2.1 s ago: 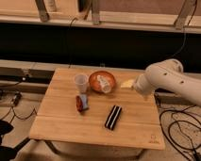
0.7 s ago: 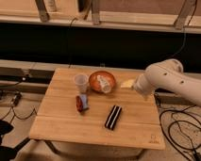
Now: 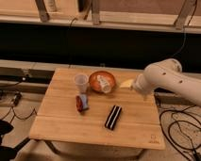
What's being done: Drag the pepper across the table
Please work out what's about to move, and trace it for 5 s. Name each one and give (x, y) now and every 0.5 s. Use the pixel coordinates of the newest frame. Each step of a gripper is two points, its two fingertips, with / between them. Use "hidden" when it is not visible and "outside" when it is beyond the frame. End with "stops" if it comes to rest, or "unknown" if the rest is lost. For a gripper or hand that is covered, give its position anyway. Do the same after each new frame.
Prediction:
robot's right gripper: (121, 89)/(142, 98) (114, 87)/(136, 95) (88, 94)/(110, 96) (79, 96)/(101, 97) (74, 102)/(96, 98) (57, 112)/(78, 101) (56, 103)/(76, 95) (58, 103)/(79, 96) (64, 101)/(84, 96) (63, 105)/(83, 101) (59, 109)/(79, 104)

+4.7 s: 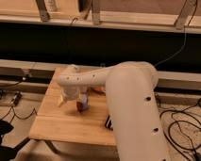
red pepper: (79, 104) (75, 105) (75, 103) (75, 100) (75, 99) (79, 100) (85, 100) (89, 102) (91, 104) (92, 105) (92, 105)
blue sponge: (84, 102) (79, 104) (78, 103) (78, 104) (76, 104) (78, 104) (82, 103) (84, 103) stops
robot's right gripper: (60, 107)/(80, 102) (62, 108)/(81, 104) (70, 108)/(81, 106) (75, 104)/(76, 104) (74, 105)/(75, 105) (79, 106)/(81, 106) (86, 106)/(87, 105) (88, 105)/(89, 105) (90, 108)/(91, 108) (92, 110)/(93, 110) (92, 112)/(93, 112)

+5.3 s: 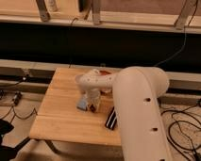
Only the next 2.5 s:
red pepper: (93, 105) (103, 104) (114, 104) (125, 104) (132, 106) (132, 106)
black eraser with white stripes: (113, 117) (114, 117) (115, 117) (117, 117) stops
robot's right gripper: (94, 111)/(95, 111) (103, 109)/(104, 110) (113, 110)/(114, 110) (123, 110)/(124, 111) (128, 111)/(130, 113) (123, 108)/(134, 115)

